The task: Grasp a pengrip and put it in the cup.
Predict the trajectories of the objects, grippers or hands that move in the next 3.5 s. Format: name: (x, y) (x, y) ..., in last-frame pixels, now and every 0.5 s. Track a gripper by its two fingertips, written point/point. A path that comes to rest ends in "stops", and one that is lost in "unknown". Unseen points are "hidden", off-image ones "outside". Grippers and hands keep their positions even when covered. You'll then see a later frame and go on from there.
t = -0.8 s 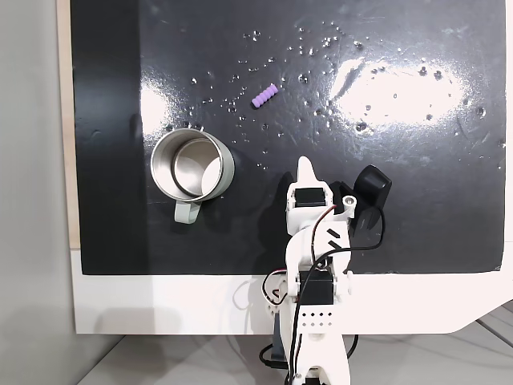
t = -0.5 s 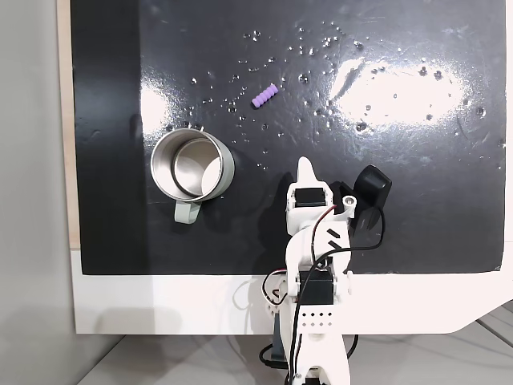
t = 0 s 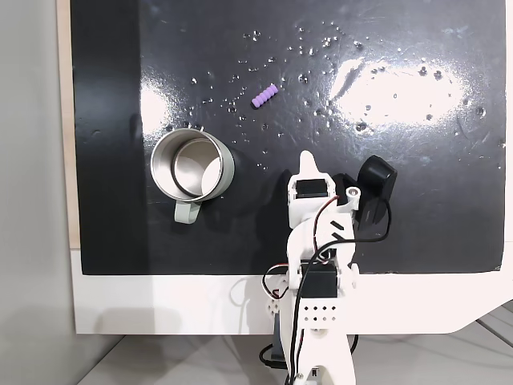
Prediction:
gripper: (310, 158)/(310, 158) (298, 108)/(298, 107) (280, 105)/(275, 88) (270, 105)/(263, 82) (264, 105)/(261, 97) (263, 106)/(263, 105) (239, 109)/(238, 108) (193, 154)/(192, 154)

